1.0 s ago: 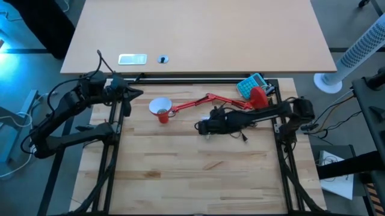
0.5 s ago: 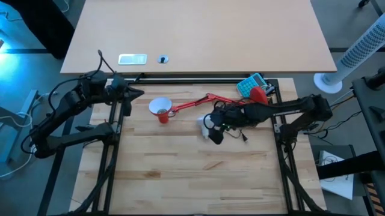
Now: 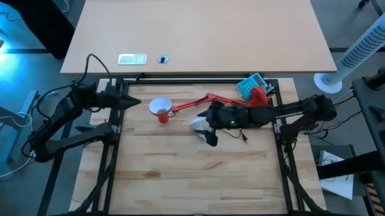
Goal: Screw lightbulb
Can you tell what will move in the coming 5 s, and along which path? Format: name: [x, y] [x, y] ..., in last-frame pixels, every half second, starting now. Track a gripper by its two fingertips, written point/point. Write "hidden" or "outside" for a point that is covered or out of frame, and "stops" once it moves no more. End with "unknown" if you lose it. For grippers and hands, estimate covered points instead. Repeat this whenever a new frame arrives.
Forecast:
white lightbulb: [199, 128] [191, 132] [188, 139] [187, 144] [188, 146] [188, 148] [188, 150] [190, 155] [197, 161] [208, 164] [218, 162]
robot's left gripper: [141, 102]/[141, 102] [145, 106]/[145, 106] [151, 106]/[151, 106] [157, 114]/[157, 114] [149, 120]/[149, 120] [147, 122]/[147, 122] [151, 131]/[151, 131] [150, 135]/[150, 135] [151, 137]/[151, 137] [153, 137]/[153, 137] [155, 138]/[155, 138]
robot's right gripper: [194, 131]/[197, 116] [226, 122]/[227, 106] [259, 116]/[260, 100] [252, 122]/[253, 107] [246, 128]/[247, 113] [243, 133]/[242, 119] stops

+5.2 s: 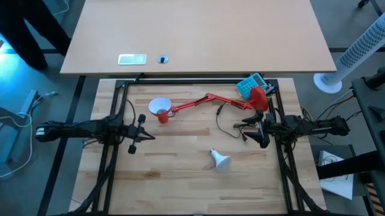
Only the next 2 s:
white lightbulb: [221, 160] [223, 155] [225, 149] [226, 143] [226, 142]

